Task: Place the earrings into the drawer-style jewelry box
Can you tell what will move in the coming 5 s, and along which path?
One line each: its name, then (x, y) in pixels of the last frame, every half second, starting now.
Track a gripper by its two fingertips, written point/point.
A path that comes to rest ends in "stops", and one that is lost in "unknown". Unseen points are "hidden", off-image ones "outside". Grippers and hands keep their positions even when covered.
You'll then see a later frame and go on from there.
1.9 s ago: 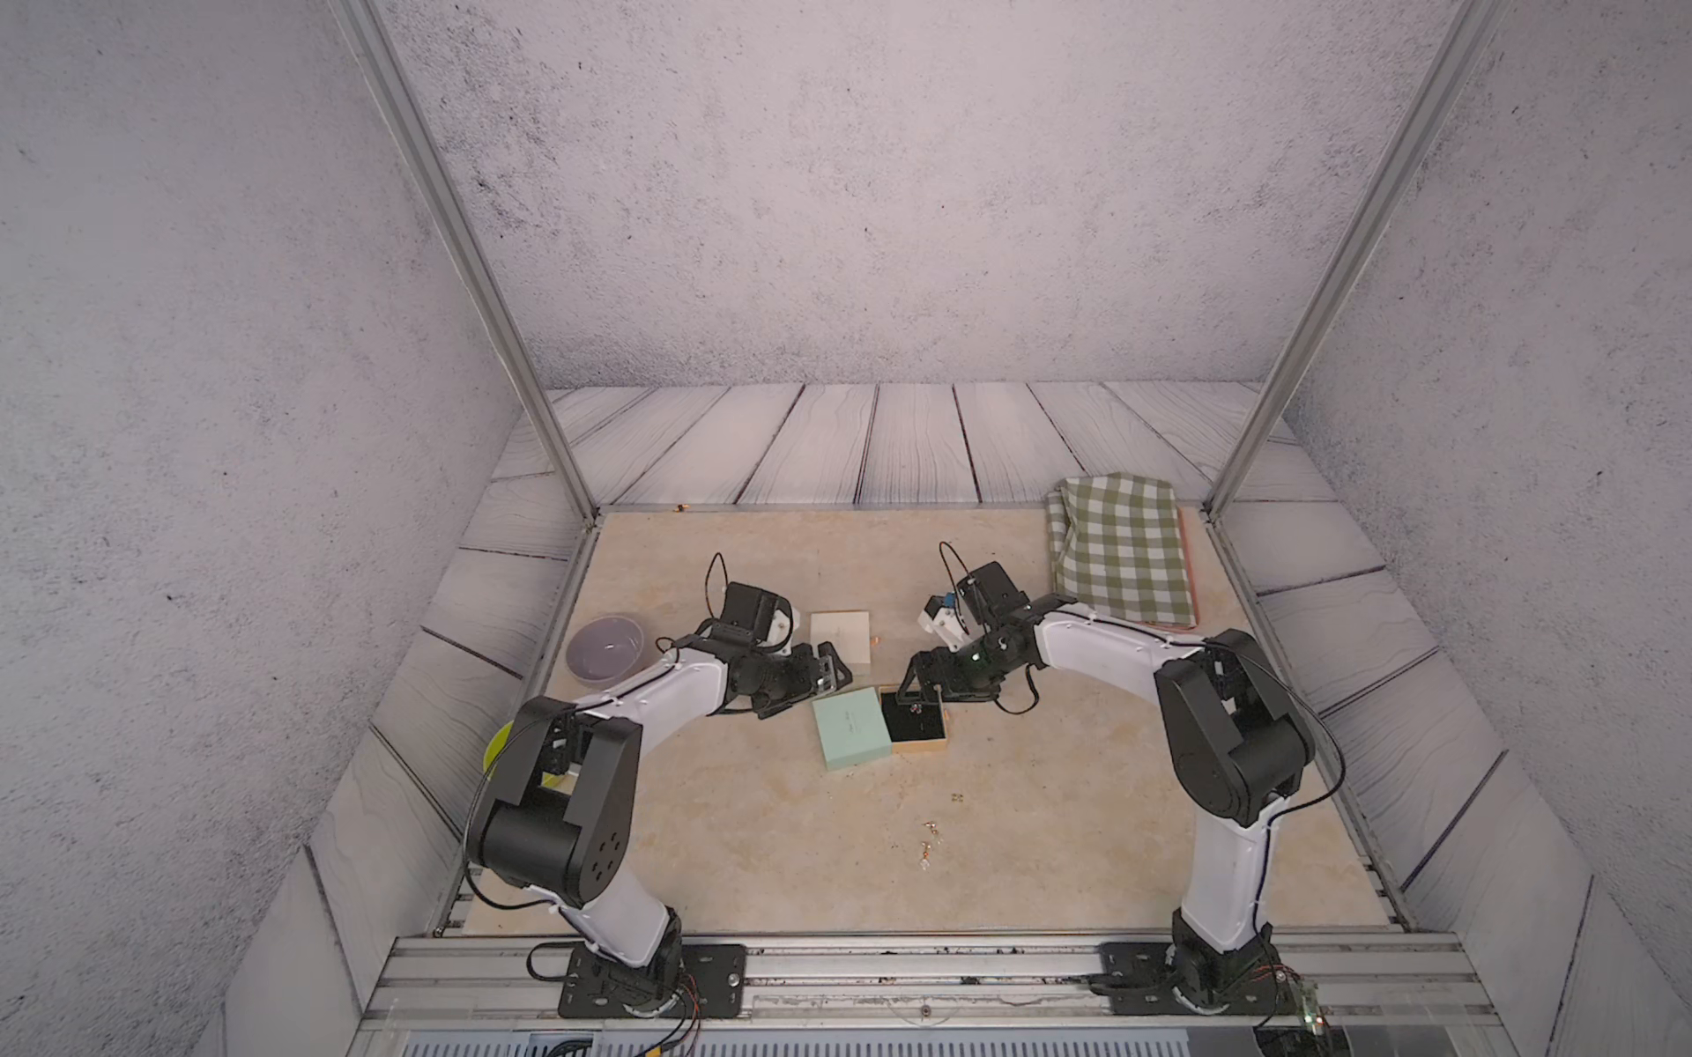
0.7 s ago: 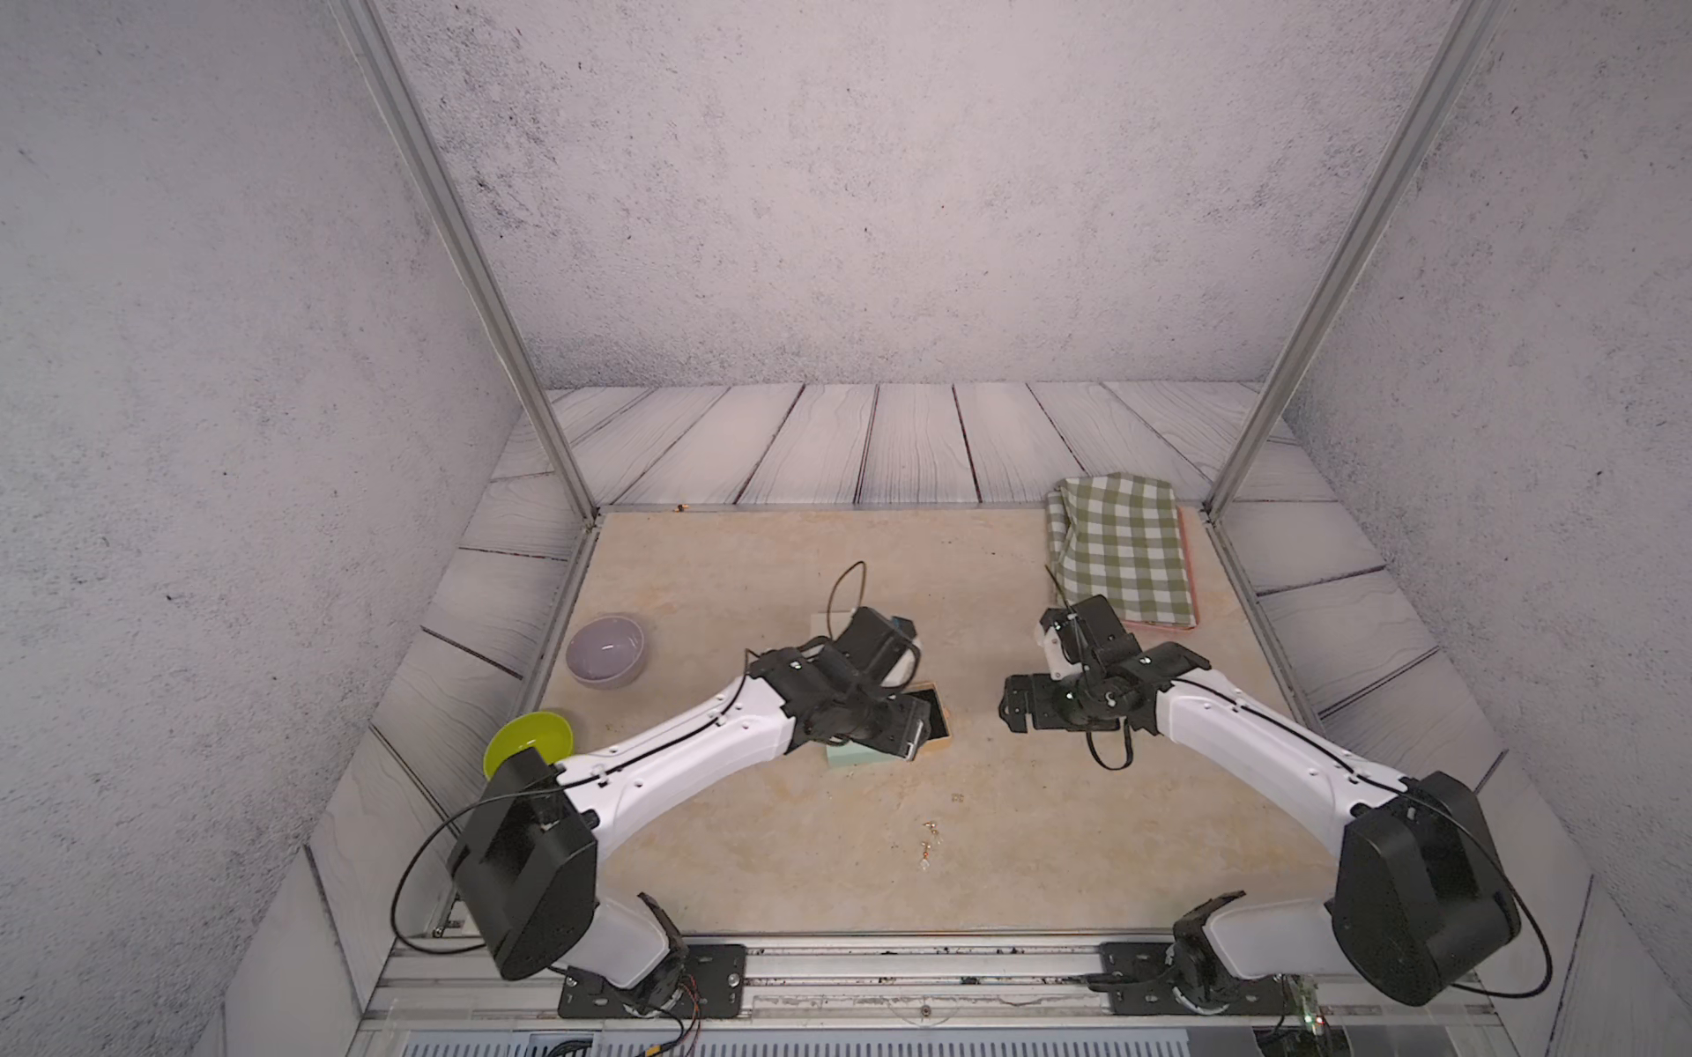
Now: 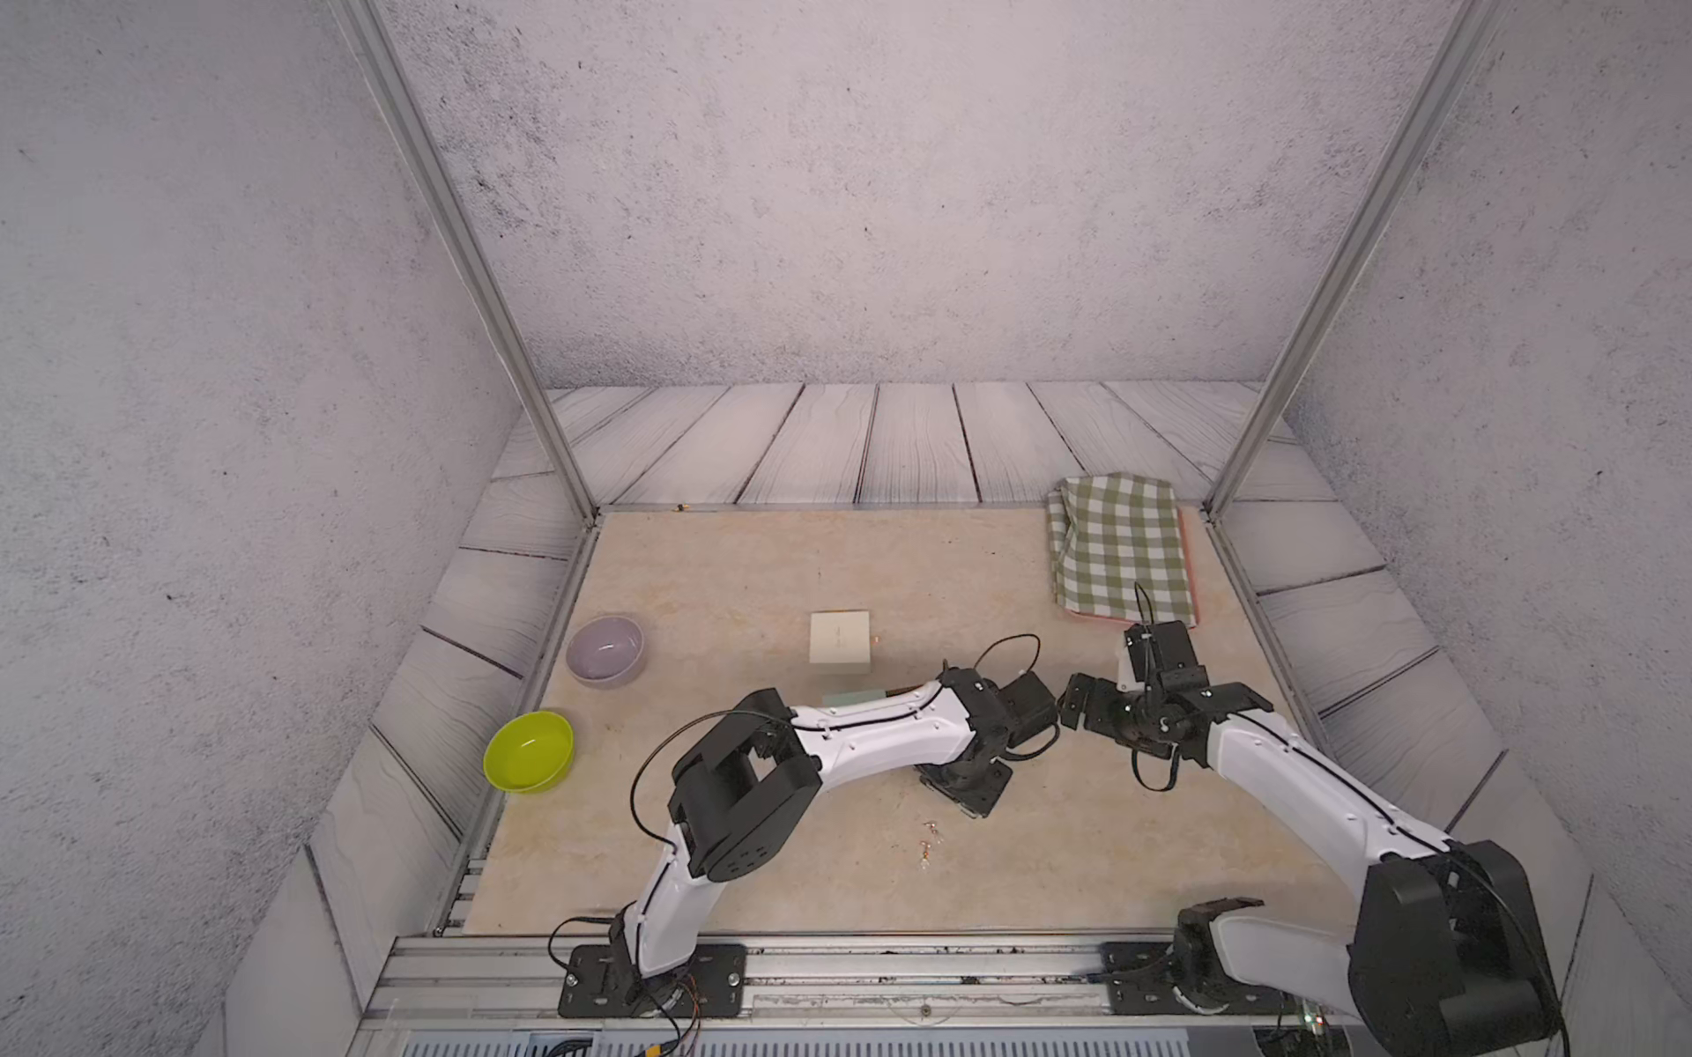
robot's left gripper: (947, 787)/(969, 803) (948, 788)/(965, 798) (957, 797)/(963, 800) (957, 797)/(965, 802) (956, 795)/(967, 802) (963, 794)/(967, 797) (961, 758)/(962, 758) (917, 680)/(918, 680) (923, 642)/(923, 642) stops
robot's right gripper: (1061, 706)/(1123, 728) (1060, 705)/(1122, 727) (1059, 706)/(1121, 726) (1058, 705)/(1120, 726) (1056, 703)/(1117, 724) (1056, 703)/(1117, 724) (1026, 690)/(1071, 696) (958, 694)/(974, 667) (949, 669)/(959, 639) (936, 651)/(941, 632) (928, 653)/(930, 638)

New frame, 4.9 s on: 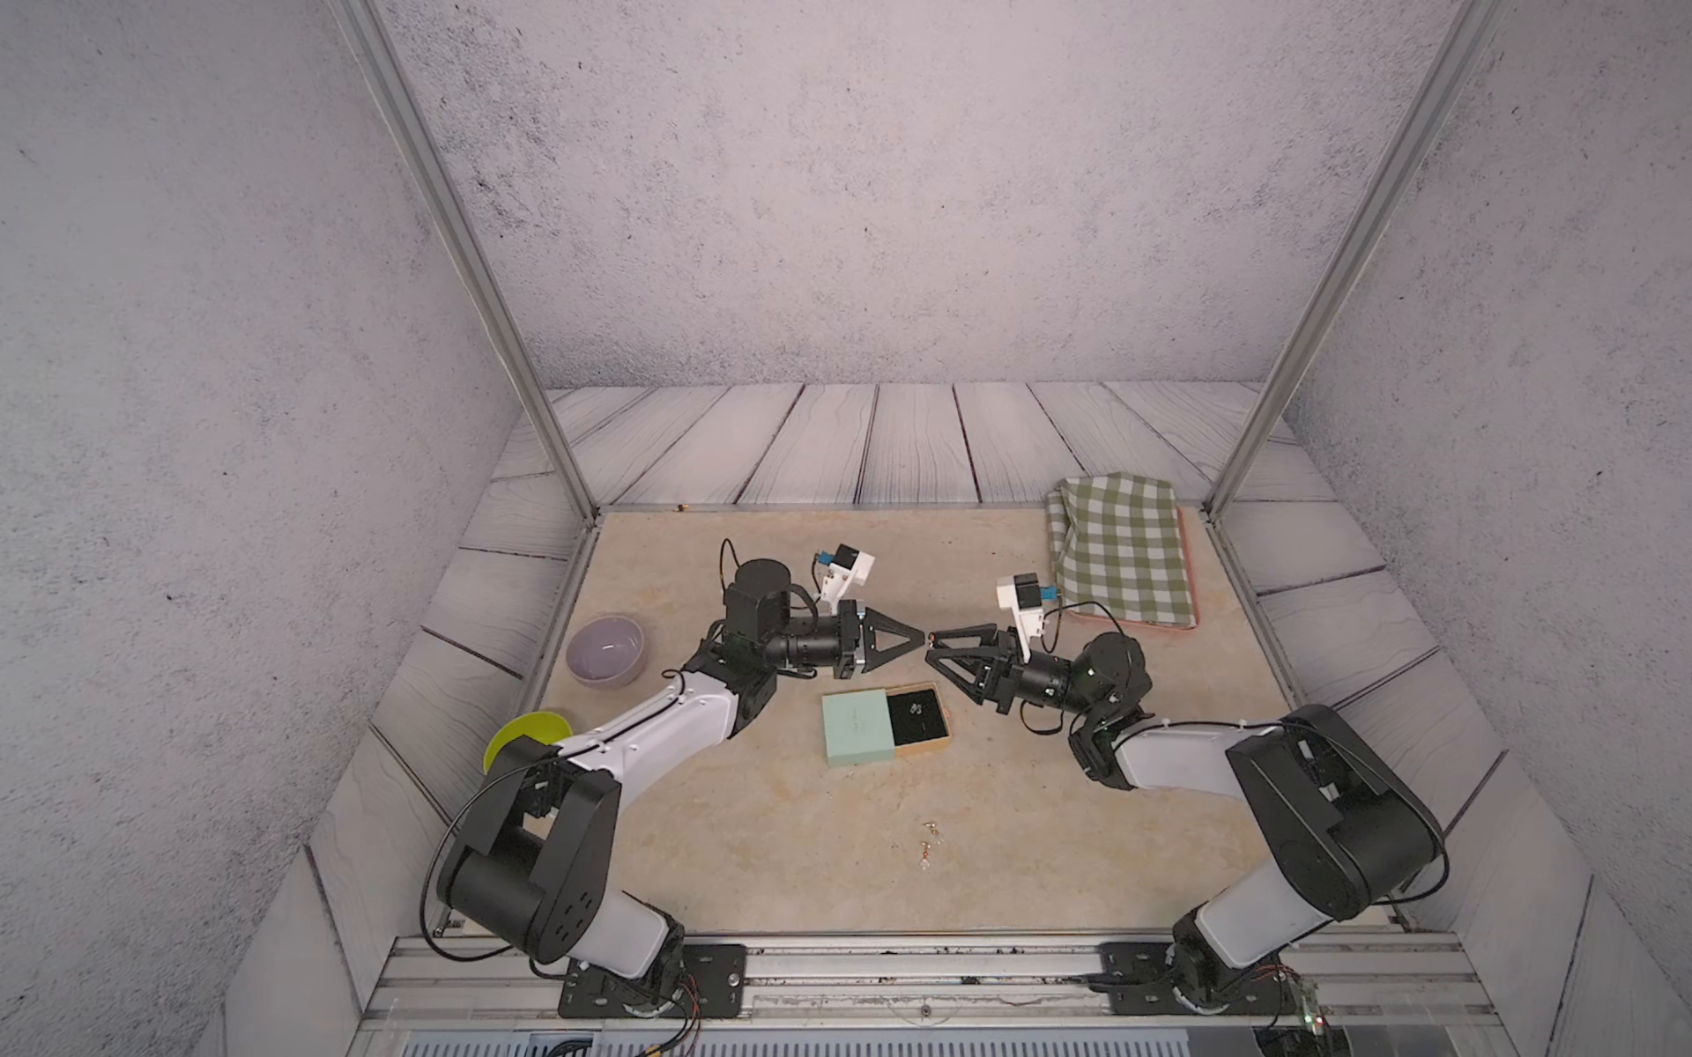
robot's left gripper: (922, 636)/(923, 635) (922, 639)/(922, 638) (924, 639)/(925, 639) (888, 663)/(914, 643) (786, 705)/(831, 682) (785, 720)/(831, 697) stops
robot's right gripper: (928, 653)/(931, 638) (928, 652)/(930, 640) (929, 648)/(929, 645) (931, 631)/(934, 629) (950, 718)/(957, 718) (931, 709)/(937, 708) (926, 714)/(932, 712) (924, 724)/(931, 723) stops

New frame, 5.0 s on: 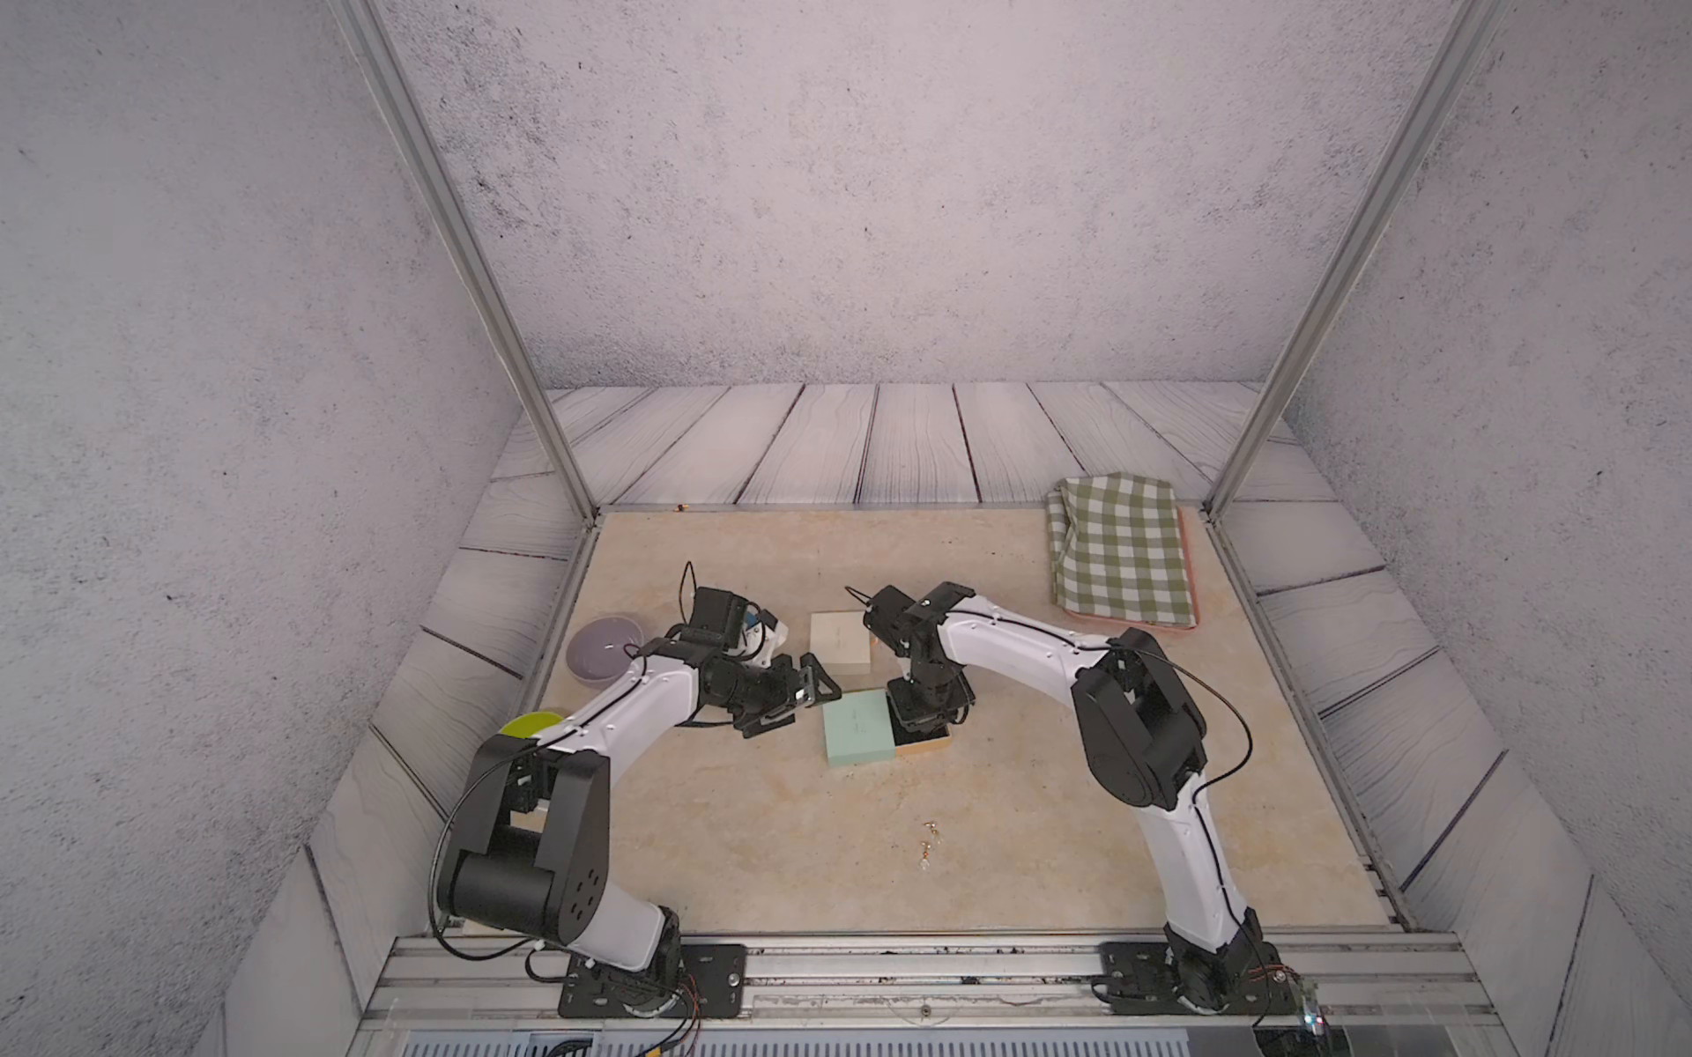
mint green jewelry box: (886, 724) (888, 724) (888, 724) (890, 724) (899, 724) (901, 720) (901, 717) (907, 715) (940, 712) (977, 708) (981, 703)
robot's left gripper: (794, 717)/(839, 694) (796, 716)/(841, 693) (798, 717)/(842, 694) (831, 738)/(873, 711) (841, 737)/(883, 710) (850, 729)/(892, 705) (861, 724)/(903, 701) (871, 726)/(913, 704) (916, 717)/(958, 696) (950, 711)/(992, 690) (858, 623)/(901, 602)
robot's right gripper: (924, 729)/(930, 727) (914, 734)/(944, 725) (916, 705)/(950, 697) (928, 715)/(962, 716) (925, 726)/(954, 729) (922, 721)/(950, 725) (912, 711)/(938, 717) (920, 712)/(947, 719) (970, 769)/(997, 775) (964, 736)/(990, 742) (947, 671)/(971, 677)

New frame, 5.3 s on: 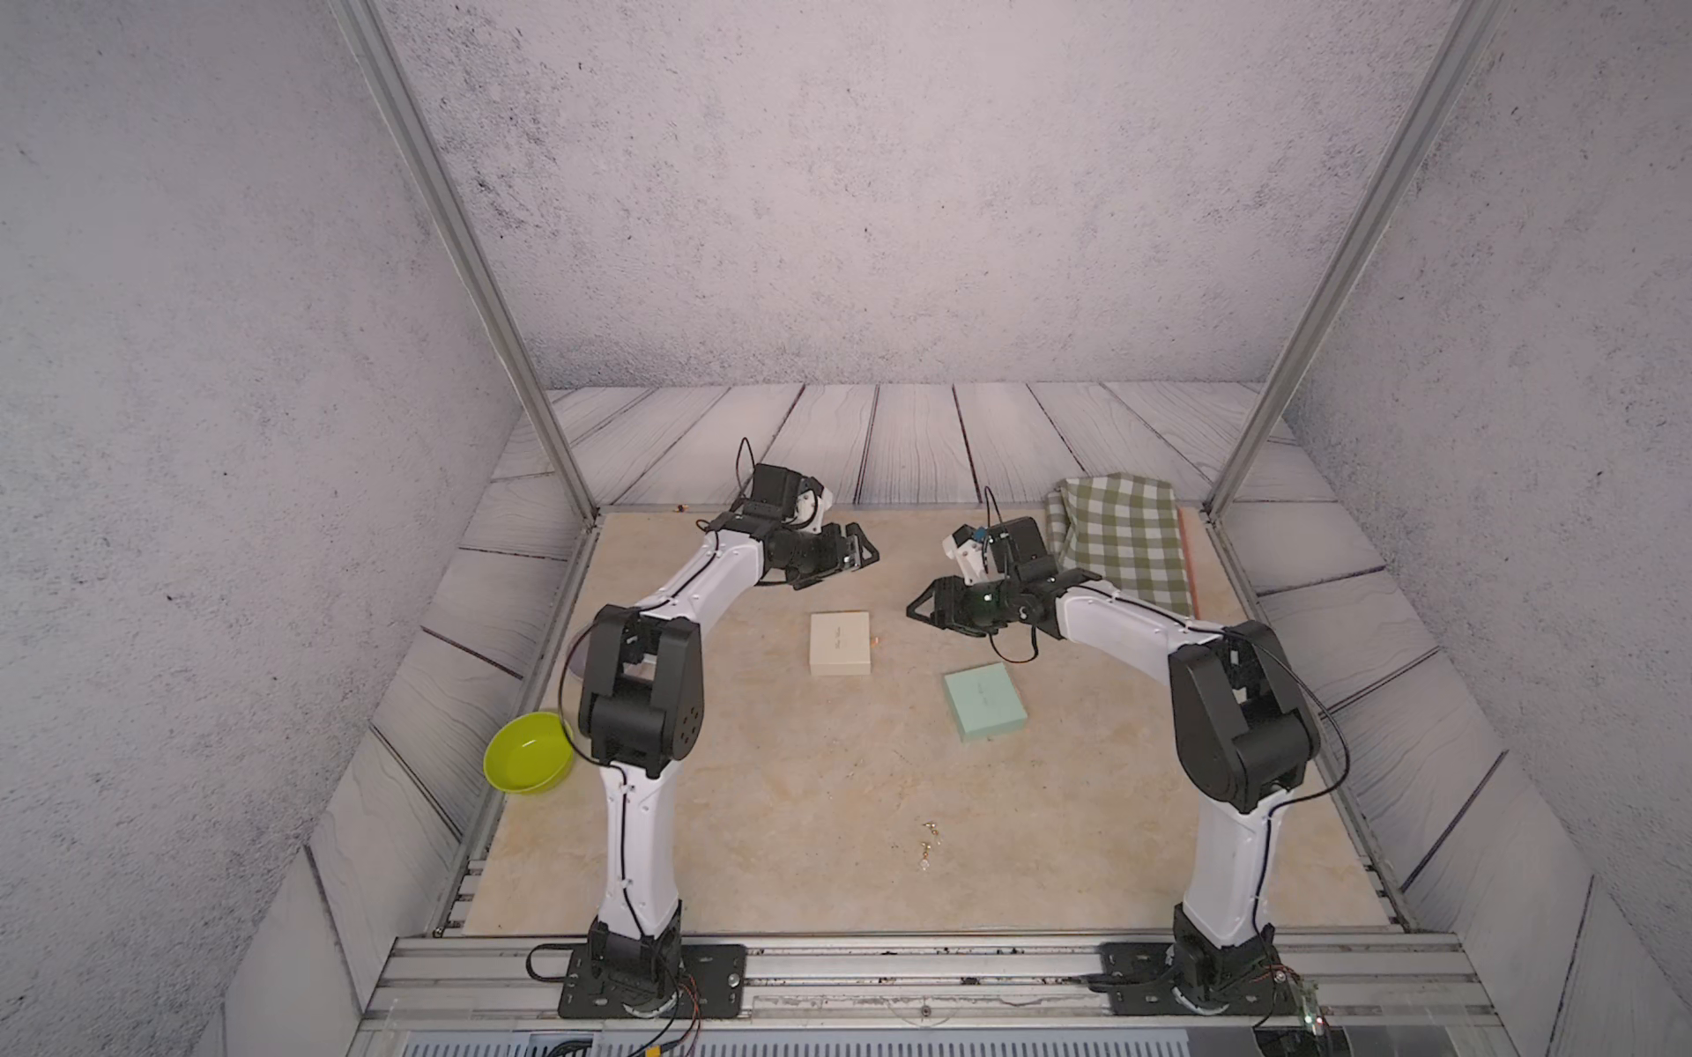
cream jewelry box: (841, 642) (844, 656) (862, 684) (878, 712) (878, 716) (852, 716) stops
robot's left gripper: (837, 570)/(878, 556) (856, 616)/(894, 603) (875, 649)/(911, 636) (873, 676)/(912, 661) (825, 671)/(870, 653) (803, 688)/(849, 667) (802, 711)/(849, 697) (799, 730)/(831, 721) (795, 730)/(817, 723) stops
robot's right gripper: (907, 611)/(930, 618) (911, 637)/(937, 644) (922, 654)/(946, 661) (918, 699)/(944, 700) (898, 738)/(924, 734) (865, 750)/(890, 744) (895, 703)/(913, 702) (887, 718)/(904, 718) (882, 719)/(896, 720) stops

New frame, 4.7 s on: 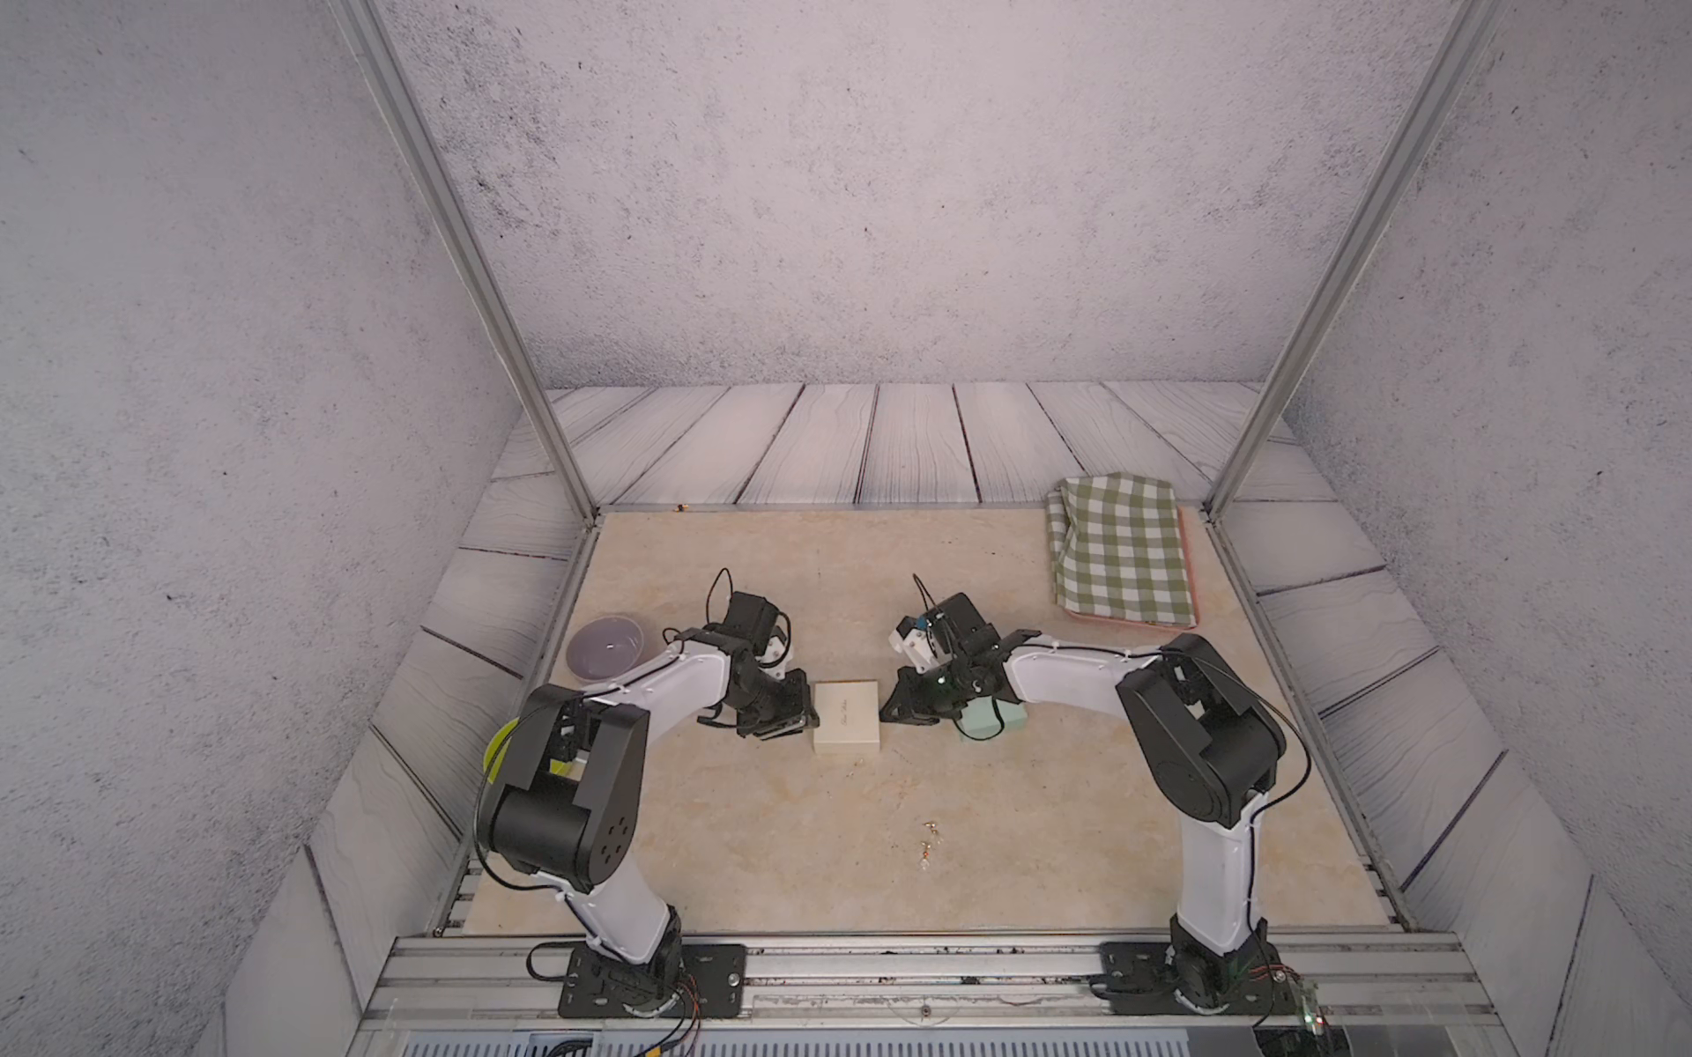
robot's right gripper: (881, 716)/(882, 717) (889, 722)/(890, 722) (910, 725)/(910, 725) (900, 711)/(901, 711) (892, 709)/(893, 709) (892, 709)/(893, 710) (901, 715)/(902, 716) (935, 713)/(936, 713) (919, 698)/(926, 700) (898, 710)/(906, 712) (897, 715)/(906, 718)

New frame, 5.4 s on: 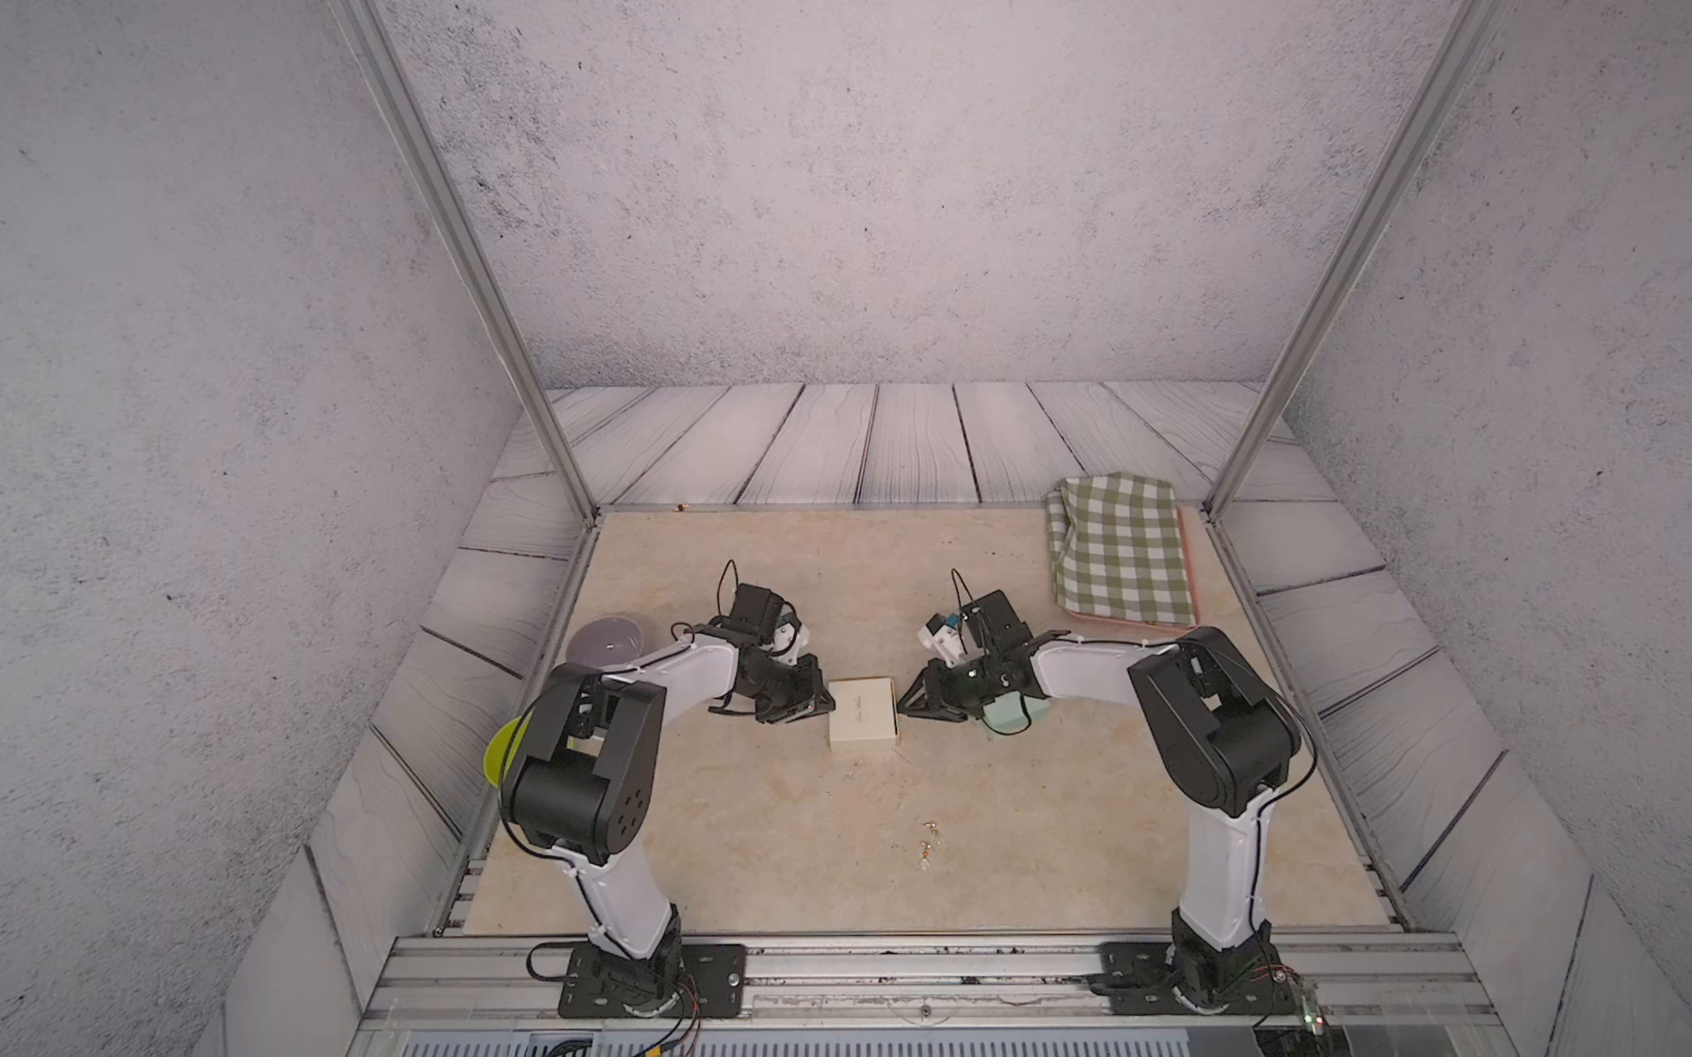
robot's right gripper: (897, 709)/(908, 713) (895, 714)/(897, 714) (904, 713)/(904, 713) (916, 714)/(917, 715) (954, 718)/(955, 719) (918, 705)/(927, 710) (909, 714)/(913, 716) (918, 707)/(938, 714) (909, 706)/(933, 709) stops

